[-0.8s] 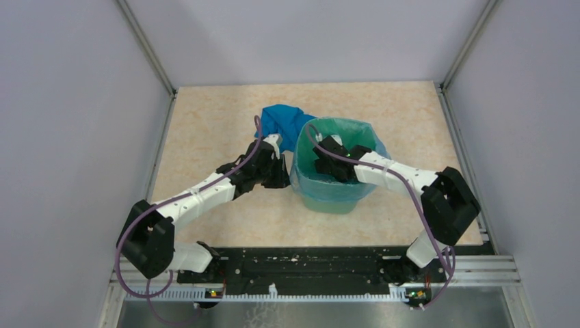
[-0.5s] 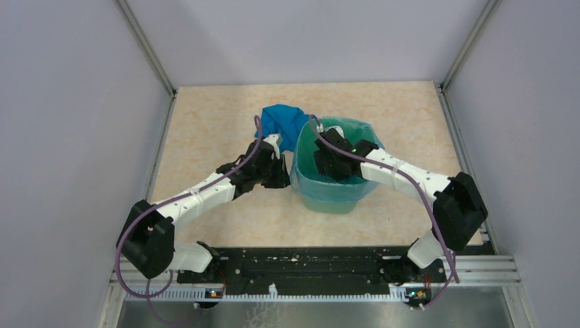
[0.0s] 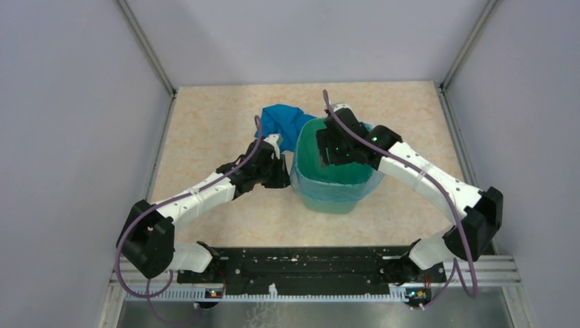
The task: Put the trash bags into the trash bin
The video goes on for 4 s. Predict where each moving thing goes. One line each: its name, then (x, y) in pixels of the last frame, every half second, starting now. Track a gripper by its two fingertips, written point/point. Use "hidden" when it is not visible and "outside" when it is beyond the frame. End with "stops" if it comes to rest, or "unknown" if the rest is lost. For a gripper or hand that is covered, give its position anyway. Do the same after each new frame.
robot's left gripper: (286, 182)/(291, 182) (286, 182)/(292, 182) (287, 181)/(292, 181) (288, 181)/(293, 181) (287, 181)/(293, 181) (268, 167)/(282, 167) (247, 130)/(273, 132) (242, 129)/(268, 134) (240, 128)/(266, 134)
robot's right gripper: (322, 160)/(342, 156) (344, 138)/(371, 137) (361, 149)/(389, 153) (365, 150)/(368, 150) (353, 145)/(379, 149) (361, 134)/(390, 138) (370, 131)/(399, 133) (376, 126)/(405, 127) (375, 128)/(403, 128)

